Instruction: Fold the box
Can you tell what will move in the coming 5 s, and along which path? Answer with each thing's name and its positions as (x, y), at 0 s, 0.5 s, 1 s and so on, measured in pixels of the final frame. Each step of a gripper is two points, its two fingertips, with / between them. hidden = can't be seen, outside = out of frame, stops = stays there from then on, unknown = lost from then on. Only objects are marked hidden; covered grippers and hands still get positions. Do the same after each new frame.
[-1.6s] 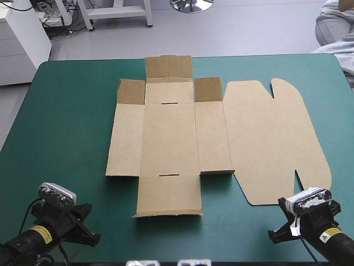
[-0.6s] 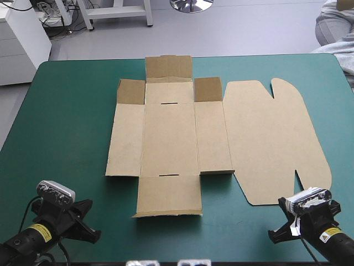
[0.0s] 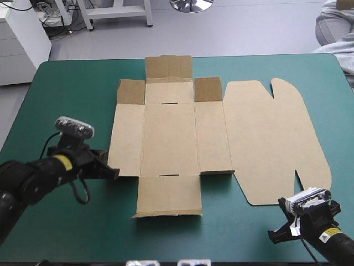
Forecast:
brown cardboard box: (215, 139) (215, 139) (215, 139) (215, 139) (215, 139) (215, 138) (217, 137) (219, 134) (222, 135) (224, 141) (219, 156)
left gripper: (106, 152)/(108, 156) (92, 136)/(93, 144) (77, 121)/(77, 133) (93, 130)/(88, 141) (116, 145)/(106, 155) (136, 148)/(124, 156) (139, 148)/(131, 154) (138, 141)/(136, 144) (145, 118)/(143, 121) (147, 104)/(144, 105) (155, 101)/(153, 99)

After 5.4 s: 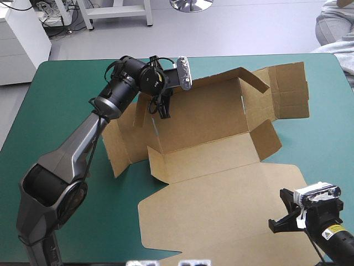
brown cardboard box: (215, 165) (210, 170) (199, 178) (198, 179) (198, 179) (191, 180) (183, 181) (179, 181) (176, 181) (173, 181) (171, 180)
left gripper: (164, 101)/(163, 99) (167, 105)/(166, 102) (165, 116)/(164, 114) (164, 117)/(163, 115) (163, 118)/(162, 115) stops
right gripper: (280, 192)/(284, 189) (287, 174)/(291, 171) (291, 158)/(294, 155) (275, 98)/(277, 95) (257, 84)/(258, 82) (249, 98)/(250, 95) (247, 108)/(249, 106) (244, 120)/(245, 118) (241, 134)/(241, 131) (238, 143)/(239, 140) (239, 138)/(240, 135)

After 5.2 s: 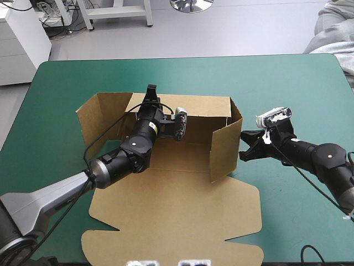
brown cardboard box: (170, 180) (170, 178) (169, 178) (168, 173) (178, 174) (190, 172) (200, 172) (202, 173) (203, 175) (206, 179) (213, 181)
left gripper: (160, 119)/(160, 116) (161, 116)/(160, 113) (161, 114)/(160, 111) (159, 110)/(159, 107) (167, 113)/(166, 108) (179, 120)/(177, 104) (177, 123)/(173, 99) (135, 112)/(132, 95) (80, 104)/(83, 96) (55, 110)/(56, 107) (51, 116)/(53, 113)
right gripper: (240, 136)/(241, 132) (230, 141)/(237, 132) (216, 143)/(229, 131) (218, 137)/(229, 127) (223, 125)/(229, 121) (225, 115)/(228, 113) (225, 111)/(228, 108) (225, 112)/(227, 110) (224, 114)/(227, 112) (228, 115)/(231, 113) (236, 113)/(239, 111)

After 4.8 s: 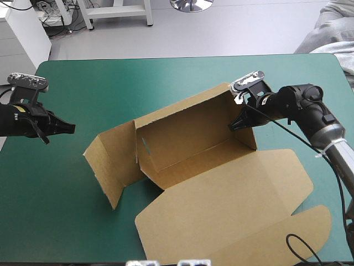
brown cardboard box: (213, 181) (212, 180) (207, 176) (206, 176) (205, 177) (205, 172) (212, 157) (217, 136) (219, 132) (222, 132) (226, 134)
left gripper: (51, 116)/(53, 113) (51, 116)/(53, 113) (52, 115)/(54, 112) (52, 115)/(54, 112) (52, 115)/(54, 112) (51, 114)/(53, 111) (52, 112)/(53, 109) (60, 110)/(62, 107) (106, 107)/(106, 105) (136, 107)/(136, 105) (142, 96)/(142, 94)
right gripper: (238, 114)/(241, 111) (231, 112)/(235, 111) (225, 109)/(228, 107) (215, 105)/(231, 95) (224, 122)/(236, 114) (231, 122)/(236, 119) (247, 103)/(251, 101) (268, 79)/(273, 78) (272, 75)/(277, 74) stops

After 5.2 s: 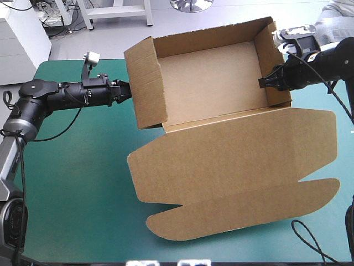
brown cardboard box: (228, 134) (231, 136) (229, 134) (222, 127) (214, 126) (206, 129) (199, 139) (196, 153) (197, 163) (195, 169) (196, 173)
left gripper: (145, 91)/(145, 89) (158, 88)/(158, 85) (162, 84)/(162, 79) (170, 78)/(161, 85) (166, 74)/(152, 84) (158, 75)/(146, 81) (150, 84)/(146, 84) (151, 97)/(147, 97) (154, 109)/(150, 109) (152, 117)/(148, 117) (151, 123)/(146, 124)
right gripper: (273, 76)/(277, 75) (273, 76)/(277, 75) (272, 76)/(277, 75) (267, 72)/(272, 71) (261, 72)/(265, 71) (254, 76)/(259, 76) (246, 89)/(250, 89) (237, 103)/(242, 103) (235, 113)/(239, 113) (232, 120)/(236, 120) (229, 124)/(234, 123)

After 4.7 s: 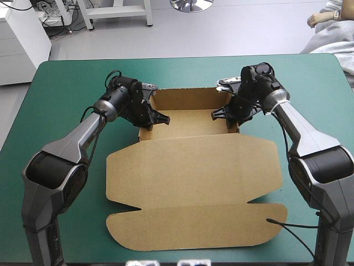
brown cardboard box: (195, 172) (197, 173) (196, 175) (196, 175) (196, 175) (196, 175) (196, 175) (231, 162) (275, 146) (305, 136) (310, 135)
left gripper: (150, 121)/(147, 121) (151, 126)/(145, 126) (153, 129)/(133, 123) (138, 121)/(119, 117) (91, 131)/(73, 127) (78, 185)/(68, 181) (79, 207)/(74, 204) stops
right gripper: (230, 123)/(234, 122) (229, 124)/(234, 123) (219, 124)/(243, 120) (223, 115)/(246, 109) (225, 113)/(247, 107) (224, 113)/(246, 107) (225, 122)/(236, 119) (265, 114)/(272, 113) (316, 101)/(322, 101) (348, 92)/(353, 93) (348, 88)/(353, 91)

